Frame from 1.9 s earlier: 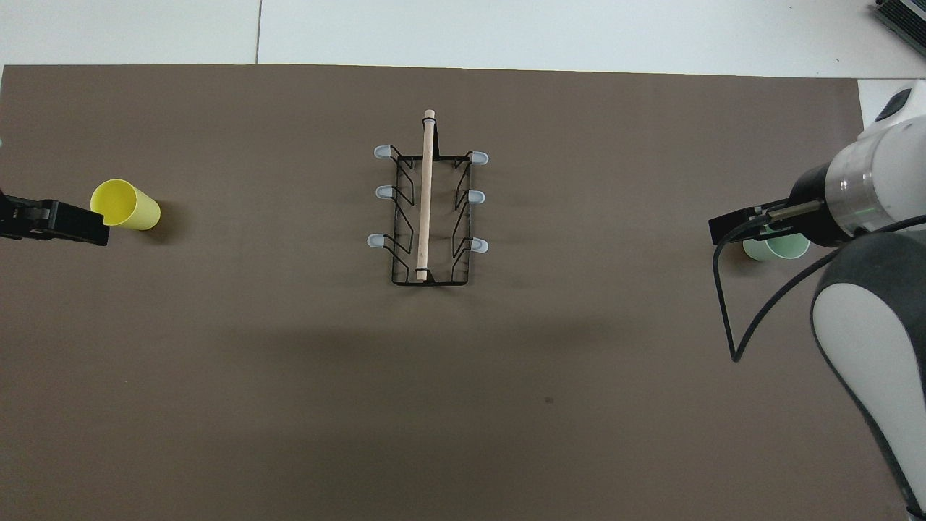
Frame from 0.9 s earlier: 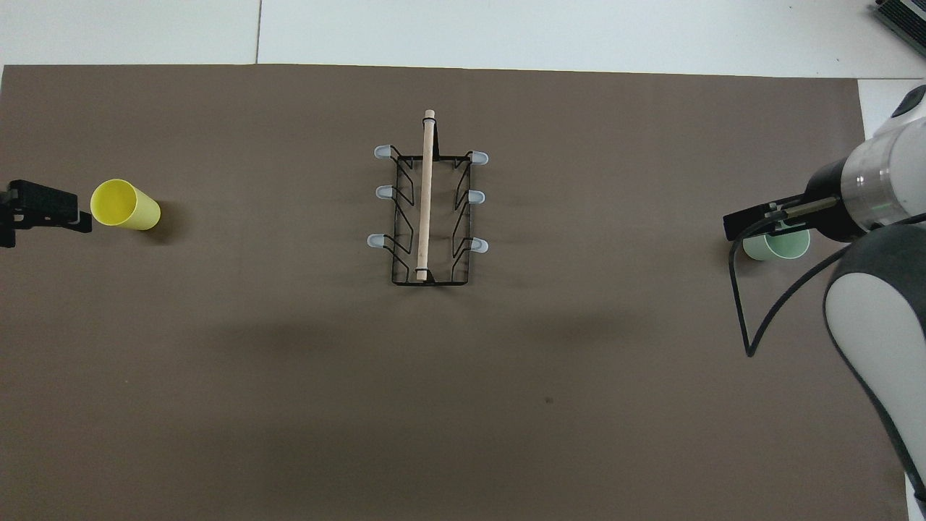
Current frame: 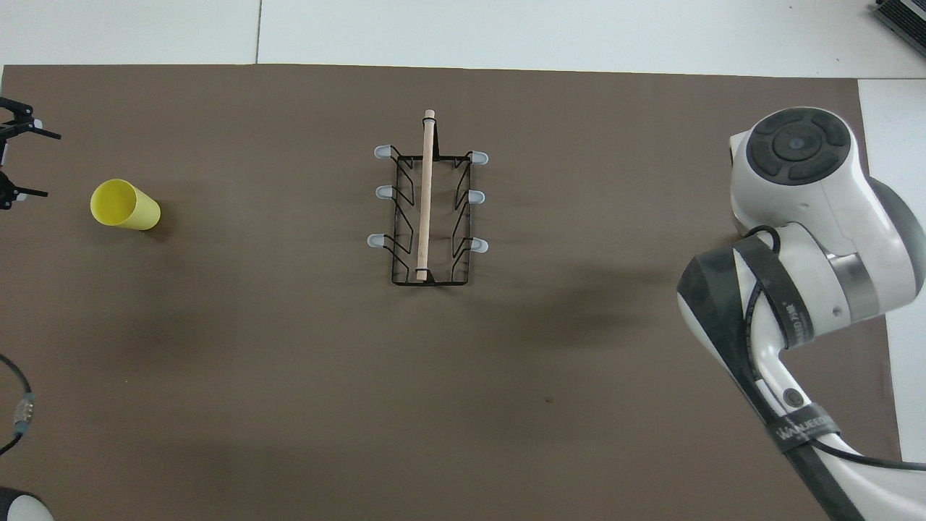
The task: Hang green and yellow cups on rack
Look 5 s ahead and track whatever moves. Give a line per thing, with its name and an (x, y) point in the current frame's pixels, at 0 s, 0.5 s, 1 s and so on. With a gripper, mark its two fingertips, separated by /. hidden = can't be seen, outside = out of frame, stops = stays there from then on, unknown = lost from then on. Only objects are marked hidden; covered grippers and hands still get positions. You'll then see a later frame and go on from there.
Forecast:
yellow cup: (126, 205) (126, 205) (126, 205) (126, 205) (126, 205) (134, 204) (152, 186) (133, 170) (135, 165) (187, 180) (262, 194)
robot's left gripper: (51, 138)/(39, 191) (68, 167)/(77, 217) (95, 196)/(106, 243) (117, 197)/(134, 242) (124, 196)/(148, 237) (135, 189)/(159, 230) (153, 172)/(171, 201) (111, 142)/(125, 179) (133, 132)/(127, 172) (191, 149)/(164, 183) (290, 159)/(257, 182)
robot's right gripper: (789, 217)/(746, 267) (801, 214)/(783, 272) (743, 204)/(746, 259) (732, 224)/(742, 274) (744, 223)/(757, 270) (762, 217)/(777, 264) (764, 215)/(779, 262) (772, 220)/(783, 253) (764, 225)/(769, 259) (756, 238)/(749, 277) (742, 234)/(722, 276)

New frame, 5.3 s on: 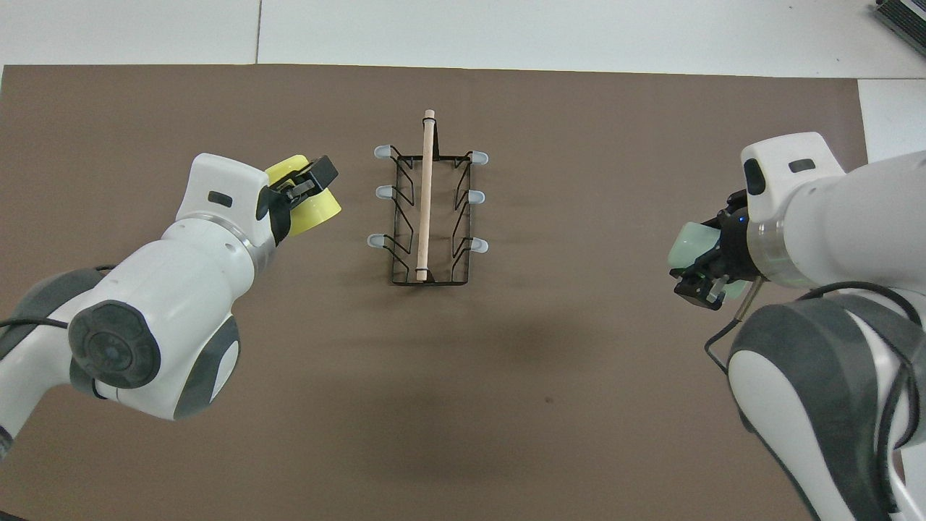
yellow cup: (302, 195) (342, 206) (365, 220) (378, 236) (388, 246) stops
pale green cup: (706, 256) (672, 193) (604, 170) (540, 194) (492, 221) (481, 235) (473, 242) (463, 242) (455, 239) (461, 224) (468, 214)
robot's left gripper: (318, 163)/(285, 180) (358, 175)/(326, 189) (383, 186)/(352, 198) (389, 208)/(357, 221) (399, 216)/(350, 237) (378, 223)/(321, 238) (293, 227)/(229, 229) (192, 228)/(122, 221) (132, 226)/(56, 215) (106, 228)/(27, 216) (106, 224)/(28, 215)
robot's right gripper: (706, 231)/(681, 272) (670, 175)/(639, 212) (604, 133)/(571, 169) (530, 171)/(500, 207) (488, 192)/(460, 226) (480, 212)/(454, 246) (470, 217)/(444, 251) (468, 217)/(442, 252) (455, 214)/(427, 247) (461, 194)/(432, 228) (471, 188)/(442, 221)

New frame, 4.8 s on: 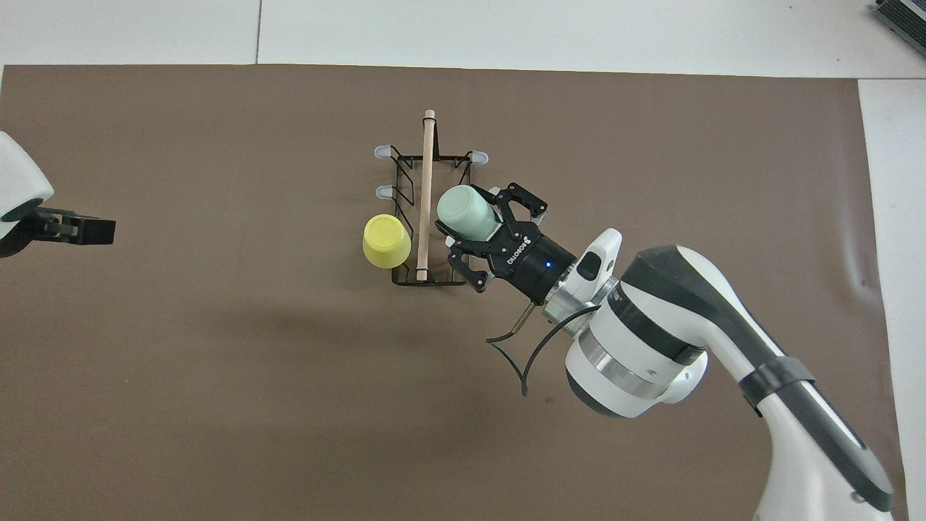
pale green cup: (467, 214) (467, 220) (462, 232) (464, 239) (468, 251) stops
robot's left gripper: (102, 226)/(22, 214) (94, 227)/(15, 217) (94, 238)/(18, 228) (85, 243)/(8, 233) (87, 251)/(12, 242) (87, 258)/(12, 249) (75, 242)/outside stops
robot's right gripper: (469, 188)/(440, 222) (468, 192)/(439, 225) (462, 206)/(434, 238) (462, 214)/(435, 246) (465, 225)/(441, 258) (471, 235)/(449, 268) (471, 237)/(449, 269) (482, 239)/(452, 283) (492, 247)/(461, 288) (521, 241)/(493, 283) (550, 220)/(519, 267)

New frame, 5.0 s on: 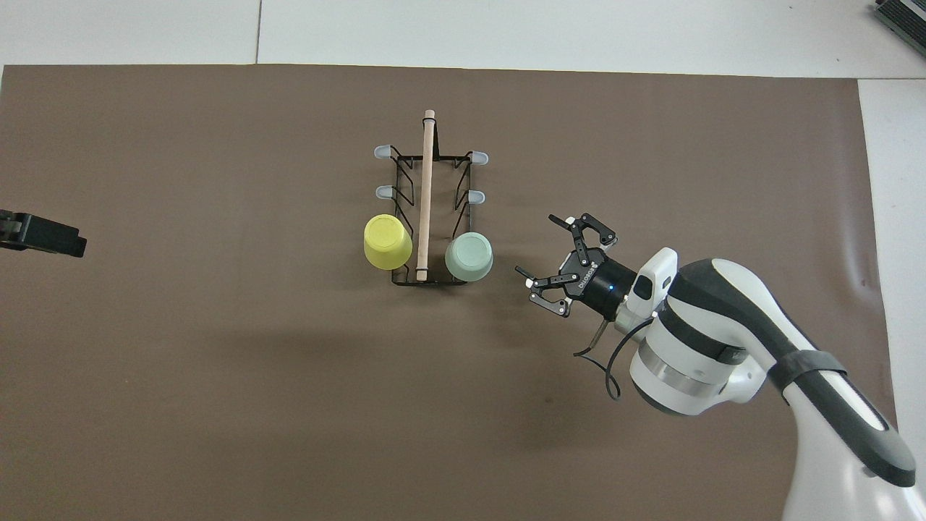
robot's right gripper: (550, 220)/(519, 267) (581, 195)/(561, 249) (626, 202)/(615, 261) (701, 243)/(678, 303) (767, 246)/(731, 299) (843, 258)/(788, 291) (826, 269)/(755, 278) (805, 251)/(736, 260) stops

